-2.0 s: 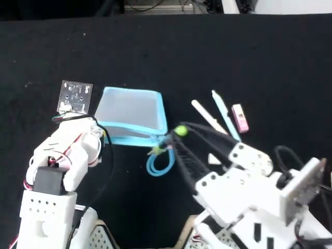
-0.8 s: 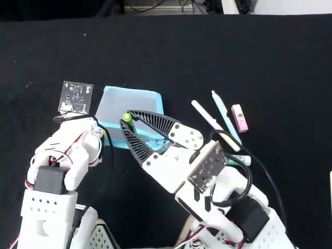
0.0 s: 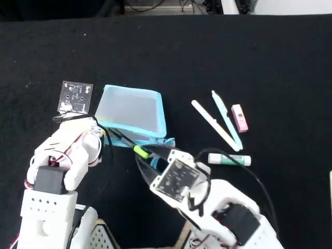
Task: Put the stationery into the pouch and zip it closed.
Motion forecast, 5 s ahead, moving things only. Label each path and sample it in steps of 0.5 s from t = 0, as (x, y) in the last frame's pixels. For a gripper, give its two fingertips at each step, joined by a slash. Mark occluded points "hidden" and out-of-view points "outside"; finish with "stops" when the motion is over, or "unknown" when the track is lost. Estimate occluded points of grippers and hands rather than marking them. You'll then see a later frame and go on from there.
green pen: (122, 137) (132, 107) (135, 106) stops
right gripper: (136, 155)/(142, 146) (143, 151)/(162, 124) (201, 127)/(224, 117) (220, 133)/(242, 129) (243, 143)/(262, 143) (246, 152)/(265, 149) (241, 158)/(256, 147) (235, 166)/(243, 147) (233, 166)/(237, 152) (239, 162)/(245, 153) (270, 158)/(281, 160)

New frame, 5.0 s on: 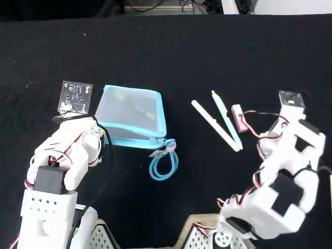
blue mesh zipper pouch: (131, 117) (131, 117) (131, 117) (131, 117) (131, 117) (131, 117) (130, 117) (129, 116) (128, 115) (127, 115) (124, 116)
green pen: (135, 106) (135, 106) (135, 106) (135, 106) (135, 106) (135, 106) (134, 107) (132, 105) (129, 103) (126, 101) (122, 100)
green and white glue stick: hidden hidden (286, 171) hidden (182, 128) (146, 127) (136, 126) (136, 126) (136, 127) (137, 131) (142, 145)
right gripper: (270, 158)/(281, 160) (281, 159)/(292, 161) (283, 154)/(295, 157) (262, 140)/(274, 140) (168, 118)/(185, 108) (135, 121)/(148, 109) (125, 121)/(137, 109) (126, 122)/(137, 110) (127, 124)/(139, 112) (130, 130)/(142, 118) (141, 149)/(152, 137)

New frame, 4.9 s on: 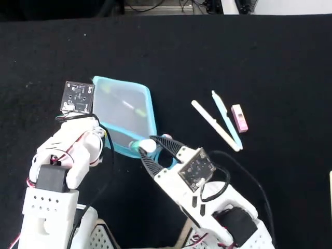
blue mesh zipper pouch: (124, 117) (123, 113) (125, 112) (127, 111) stops
green and white glue stick: (141, 146) (143, 140) (139, 133) (132, 121) (119, 102) (116, 96) stops
right gripper: (140, 148)/(150, 136) (143, 147)/(154, 135) (140, 142)/(151, 131) (141, 138)/(155, 126) (170, 123)/(188, 113) (205, 104)/(221, 102) (230, 103)/(246, 104) (240, 106)/(256, 109) (237, 107)/(254, 110) (235, 109)/(252, 110) (233, 111)/(250, 110)

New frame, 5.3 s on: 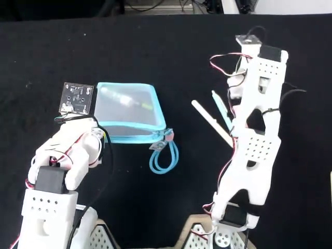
pink eraser: (240, 118) (238, 118) hidden hidden hidden hidden (301, 145) hidden hidden hidden (126, 147)
right gripper: (231, 112)/(248, 110) (231, 114)/(243, 111) (262, 124)/(272, 123) (281, 132)/(291, 133) (294, 138)/(305, 141) (297, 137)/(308, 141) (299, 135)/(309, 140) (290, 129)/(300, 132) (254, 120)/(265, 120) (198, 125)/(209, 121) (138, 140)/(147, 131)

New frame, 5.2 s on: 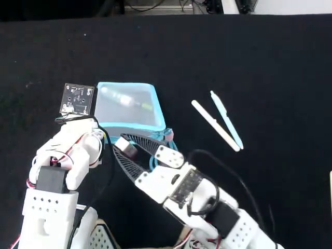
green pen: (128, 100) (128, 100) (128, 101) (128, 101) (128, 99) (128, 99) (128, 100) (127, 100) (125, 99) (123, 98) (120, 96)
green and white glue stick: (116, 96) (116, 96) (117, 97) (117, 97) (117, 96) (117, 96) (116, 96) (116, 96) (114, 95) (112, 93) (108, 92)
pink eraser: (126, 147) (127, 133) (127, 134) (127, 135) (132, 131) (140, 131) (145, 141) (146, 144) (146, 149) (146, 149) (141, 138)
right gripper: (114, 146)/(122, 134) (117, 134)/(126, 122) (117, 135)/(126, 124) (118, 135)/(127, 124) (123, 131)/(132, 121) (133, 131)/(142, 122) (139, 142)/(147, 132) (141, 147)/(150, 137) (143, 153)/(151, 143) (144, 155)/(153, 145) (135, 140)/(143, 130)

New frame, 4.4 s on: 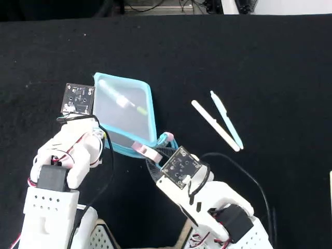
pink eraser: (147, 152) (142, 139) (137, 134) (140, 131) (141, 129) (134, 130) (133, 111) (132, 111) stops
right gripper: (146, 159)/(156, 149) (136, 141)/(145, 131) (129, 135)/(139, 125) (132, 131)/(141, 121) (133, 131)/(143, 120) (138, 142)/(150, 126) (180, 122)/(198, 108) (191, 118)/(209, 108) (199, 112)/(217, 105) (197, 110)/(213, 103) (196, 110)/(210, 102)

